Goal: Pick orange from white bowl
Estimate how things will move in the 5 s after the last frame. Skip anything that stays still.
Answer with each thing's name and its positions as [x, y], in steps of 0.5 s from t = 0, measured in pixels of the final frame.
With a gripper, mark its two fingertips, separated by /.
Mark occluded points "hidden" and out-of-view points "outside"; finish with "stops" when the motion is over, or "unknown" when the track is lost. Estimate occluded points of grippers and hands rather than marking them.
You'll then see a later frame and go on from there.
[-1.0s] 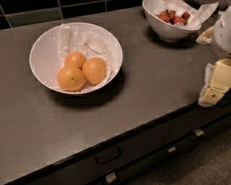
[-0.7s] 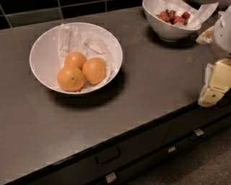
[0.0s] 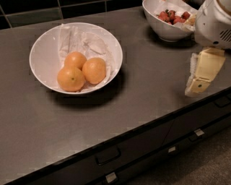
robot gripper with yellow fingers: [188, 94]/[183, 28] [175, 89]/[163, 24] [161, 84]/[143, 21] [143, 79]/[118, 19] [122, 78]/[93, 23] [109, 78]/[77, 27] [105, 77]/[73, 27] [93, 78]/[60, 31] [86, 79]/[52, 35] [83, 80]/[50, 39] [80, 81]/[50, 46]

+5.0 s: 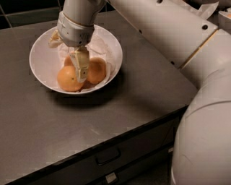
robot gripper with yellow fingers: [80, 81]/[50, 46] [78, 83]/[50, 51] [76, 85]/[50, 58] [76, 87]/[51, 60] [77, 89]/[52, 63] [77, 90]/[53, 64] [78, 90]/[54, 65] [78, 91]/[55, 69] [77, 91]/[58, 72] stops

